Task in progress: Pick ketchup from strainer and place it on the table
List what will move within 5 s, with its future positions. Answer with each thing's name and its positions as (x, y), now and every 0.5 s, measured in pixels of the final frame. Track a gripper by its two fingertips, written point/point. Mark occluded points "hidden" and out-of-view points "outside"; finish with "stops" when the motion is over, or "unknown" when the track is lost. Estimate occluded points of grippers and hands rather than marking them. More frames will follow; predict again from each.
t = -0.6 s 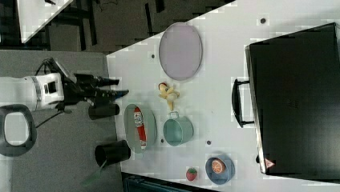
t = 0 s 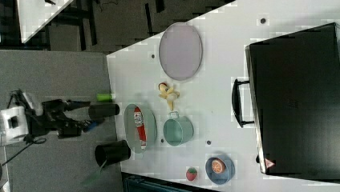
red ketchup bottle: (139, 127) (139, 127) (139, 127) (139, 127) (139, 127) (138, 125) (136, 123) (113, 119) (107, 110) (128, 101) (162, 92)
black robot gripper: (90, 103)/(104, 121) (97, 114)/(107, 125) (104, 125)/(111, 129) (116, 130)/(121, 130) (136, 127)/(139, 128) (141, 125)/(144, 126) (139, 124)/(143, 125) (118, 121)/(123, 122) (112, 112)/(117, 114) (134, 104)/(139, 106) (168, 97)/(173, 98)

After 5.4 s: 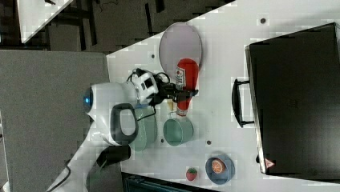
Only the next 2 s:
red ketchup bottle: (186, 85) (196, 99) (204, 107) stops
black robot gripper: (192, 92)/(198, 92) (198, 103)/(203, 105) (199, 109)/(203, 111) (157, 87)/(170, 96) (135, 76)/(153, 88)

